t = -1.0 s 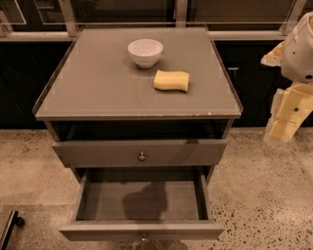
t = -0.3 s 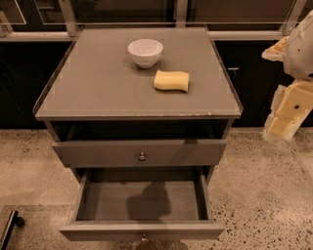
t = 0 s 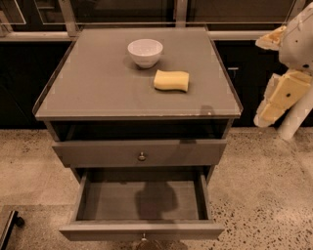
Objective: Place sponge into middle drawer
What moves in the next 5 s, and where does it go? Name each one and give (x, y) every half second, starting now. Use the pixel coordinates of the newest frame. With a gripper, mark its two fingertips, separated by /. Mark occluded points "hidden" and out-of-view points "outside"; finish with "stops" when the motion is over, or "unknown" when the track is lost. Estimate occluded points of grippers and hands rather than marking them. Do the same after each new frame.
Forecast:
yellow sponge: (172, 81) (172, 81) (172, 81) (172, 81) (172, 81) (172, 81) (172, 81) (171, 81) (171, 81) (173, 79) (178, 78)
robot gripper: (260, 124)/(256, 42) (231, 100)/(230, 31) (199, 83)/(200, 25) (179, 82)/(178, 31) (169, 86)/(165, 41) (169, 94)/(166, 54) (168, 96)/(166, 63) (168, 92)/(166, 67) (167, 88)/(165, 71) (169, 87)/(167, 70) (173, 86)/(172, 68)

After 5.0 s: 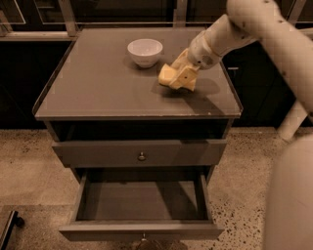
yellow sponge: (178, 78) (185, 73) (184, 88) (188, 129) (186, 142) (187, 158) (189, 182) (186, 188) (182, 195) (182, 196) (179, 197)
robot gripper: (173, 86)/(172, 68) (178, 81)/(180, 58) (174, 97)/(180, 71) (178, 136)/(185, 114) (177, 148)/(184, 127) (178, 163)/(187, 143) (180, 186)/(191, 168) (177, 192)/(188, 176) (175, 198)/(184, 183) (174, 199)/(183, 185) (173, 199)/(180, 187)

